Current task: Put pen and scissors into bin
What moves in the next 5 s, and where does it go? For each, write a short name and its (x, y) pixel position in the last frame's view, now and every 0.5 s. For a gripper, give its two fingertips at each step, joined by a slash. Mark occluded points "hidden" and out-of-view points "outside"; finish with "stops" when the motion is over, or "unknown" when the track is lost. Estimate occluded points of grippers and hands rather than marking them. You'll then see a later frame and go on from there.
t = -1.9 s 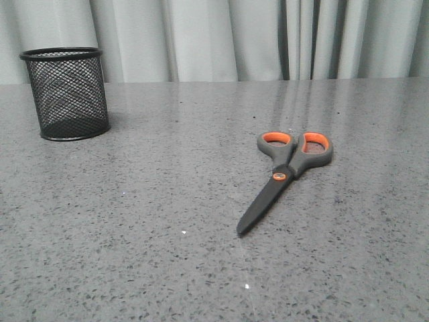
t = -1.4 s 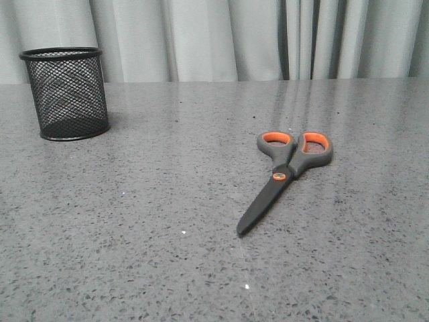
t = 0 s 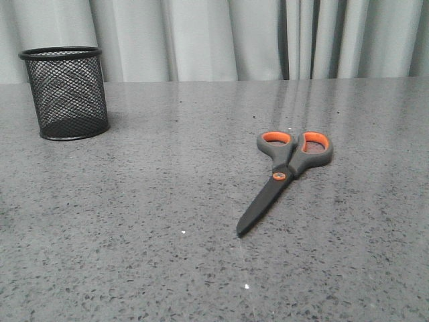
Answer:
pink pen with pale cap: hidden hidden hidden hidden hidden (78, 0) (76, 22) (72, 69) (70, 81) stops
robot's left gripper: outside outside outside outside outside outside (90, 21)/(95, 19) (67, 6)/outside outside stops
robot's right gripper: outside outside outside outside outside outside outside outside outside (214, 92)/(256, 93) (247, 58)/(299, 62)

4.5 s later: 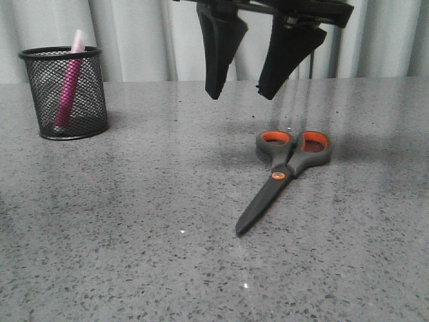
grey and orange scissors: (283, 172) (283, 172) (283, 172) (283, 172) (288, 172) (257, 141) (160, 62) (70, 0) (54, 0) (45, 25) (45, 36)
robot's right gripper: (214, 92)/(256, 93) (247, 58)/(299, 62) (248, 135)/(302, 143) (274, 152)/(328, 160) (268, 161)/(321, 169) (284, 168)/(306, 171) outside outside outside (25, 10)/(40, 10) (26, 19)/(41, 19)

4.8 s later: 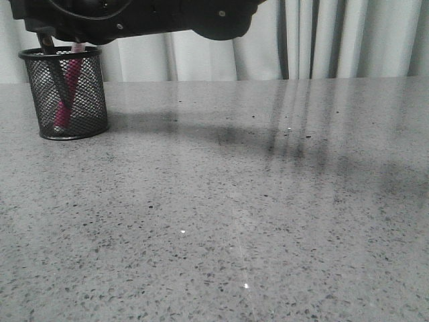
grey and orange scissors: (45, 36) (46, 36) (53, 37) (61, 46) (55, 52) (48, 58) (46, 60) stops
robot's right gripper: (26, 19)/(40, 19) (27, 20)/(42, 20) (38, 22)/(52, 22) (45, 33)/(62, 33) (34, 29)/(57, 29) outside outside stops

